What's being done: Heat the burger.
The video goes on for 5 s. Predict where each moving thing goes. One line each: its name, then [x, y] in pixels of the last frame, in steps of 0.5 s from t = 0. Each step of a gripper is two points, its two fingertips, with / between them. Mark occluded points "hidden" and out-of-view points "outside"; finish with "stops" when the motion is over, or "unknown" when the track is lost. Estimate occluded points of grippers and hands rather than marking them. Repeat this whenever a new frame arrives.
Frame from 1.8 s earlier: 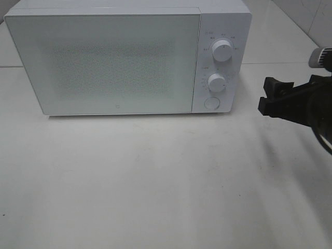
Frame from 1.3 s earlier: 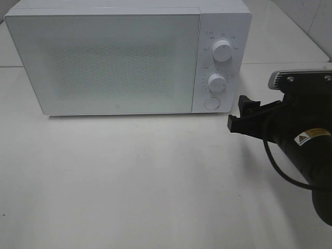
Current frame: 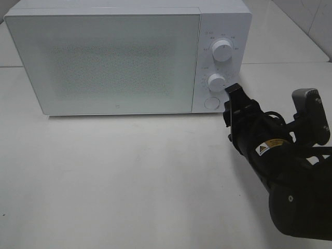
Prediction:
white microwave door: [110, 64] [110, 64] [110, 64] [110, 64] [110, 64] [110, 64] [110, 64] [107, 68] [95, 85] [83, 103] [72, 112]
right gripper: [226, 106]/[228, 108] [222, 108]/[224, 111] [218, 110]/[219, 113] [212, 112]/[213, 115] [206, 106]/[208, 109] [208, 103]/[209, 106] [209, 102]/[209, 105] stops

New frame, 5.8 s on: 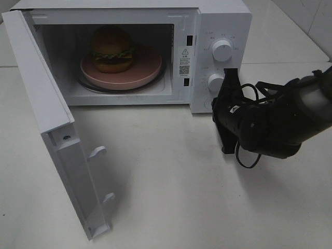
right gripper: [213, 102]/[214, 105] [212, 110]/[214, 112] [212, 117]/[214, 119] [206, 126]/[208, 130] [209, 138]/[213, 143] [225, 151]/[229, 155] [235, 161]/[239, 164] [230, 159]/[235, 161] [205, 136]/[209, 138] [179, 120]/[184, 122] [153, 107]/[158, 109]

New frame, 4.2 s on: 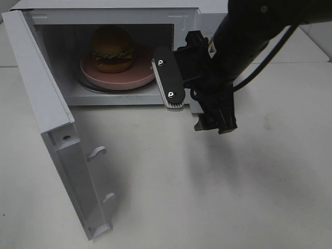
pink plate: [121, 67] [121, 67] [121, 67] [121, 67] [121, 67] [122, 66] [124, 67] [126, 70] [127, 76] [126, 79] [132, 82]
burger with lettuce and cheese: [112, 50] [112, 50] [112, 50] [112, 50] [112, 50] [113, 49] [114, 50] [116, 55] [115, 62] [112, 64] [117, 66]
right gripper: [195, 127]/[199, 129] [169, 115]/[174, 116] [146, 102]/[151, 106] [136, 90]/[138, 102] [127, 78]/[126, 99] [129, 80]/[128, 90] [132, 82]/[132, 87] [138, 85]/[138, 90] [140, 92]/[139, 97] [141, 94]/[141, 100] [151, 99]/[151, 105]

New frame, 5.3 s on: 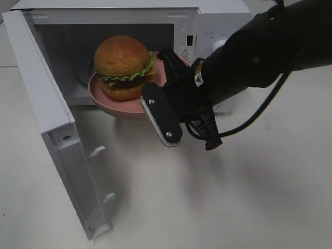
pink plate: [140, 85] [170, 98] [199, 107] [232, 119] [260, 126] [303, 112] [328, 113] hidden hidden hidden hidden
burger with lettuce and cheese: [124, 68] [153, 77] [181, 83] [211, 91] [238, 96] [284, 78] [321, 79] hidden hidden hidden hidden
right gripper: [161, 104]/[162, 110] [192, 122]/[195, 129] [223, 140]/[228, 149] [257, 158]/[263, 169] [280, 166]/[286, 178] [316, 149]/[318, 161] outside outside outside [331, 153]/[331, 162] [331, 163]/[331, 171]

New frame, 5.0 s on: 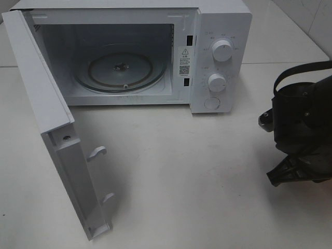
right gripper: [331, 163]/[331, 171] [331, 170]/[331, 178] [331, 172]/[330, 184] [331, 161]/[314, 183] [301, 147]/[304, 174] [296, 152]/[304, 177] outside outside outside outside outside

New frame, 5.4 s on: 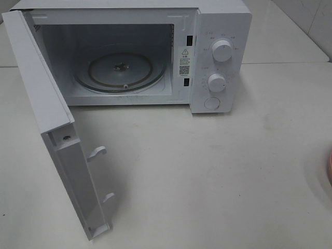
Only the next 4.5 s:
white microwave door: [56, 122] [56, 122] [56, 122] [56, 122] [56, 122] [56, 122] [56, 122] [63, 116] [89, 90] [108, 72]
left gripper: outside outside outside outside outside outside outside [31, 91]/[34, 96] [66, 74]/[70, 78] [92, 61]/[96, 65]

